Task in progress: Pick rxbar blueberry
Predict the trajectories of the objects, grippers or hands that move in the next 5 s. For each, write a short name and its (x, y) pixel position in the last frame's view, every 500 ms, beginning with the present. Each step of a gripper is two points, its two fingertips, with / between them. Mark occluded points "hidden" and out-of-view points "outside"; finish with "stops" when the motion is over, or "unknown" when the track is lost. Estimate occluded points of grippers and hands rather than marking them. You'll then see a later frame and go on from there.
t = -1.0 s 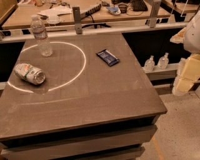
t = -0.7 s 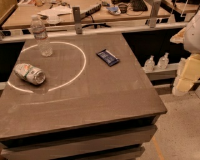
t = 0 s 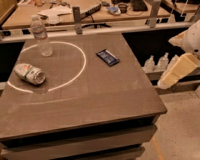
robot gripper: (160, 86)/(170, 41) (148, 82)/(166, 40) (138, 78)/(162, 39) (127, 79)/(154, 46) (114, 77)/(141, 49) (104, 77)/(131, 50) (98, 74)/(125, 50) (95, 70)/(121, 49) (96, 68)/(121, 50) (100, 66)/(117, 54) (101, 65)/(112, 57)

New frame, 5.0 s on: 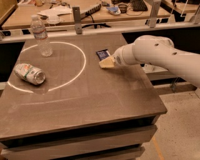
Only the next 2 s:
dark blue snack bar: (105, 58) (104, 59) (101, 56) (97, 52) (92, 48)
robot gripper: (101, 65)/(112, 57) (102, 64)/(110, 58) (101, 60)/(106, 54) (98, 56)/(102, 49) (96, 51)/(98, 43)

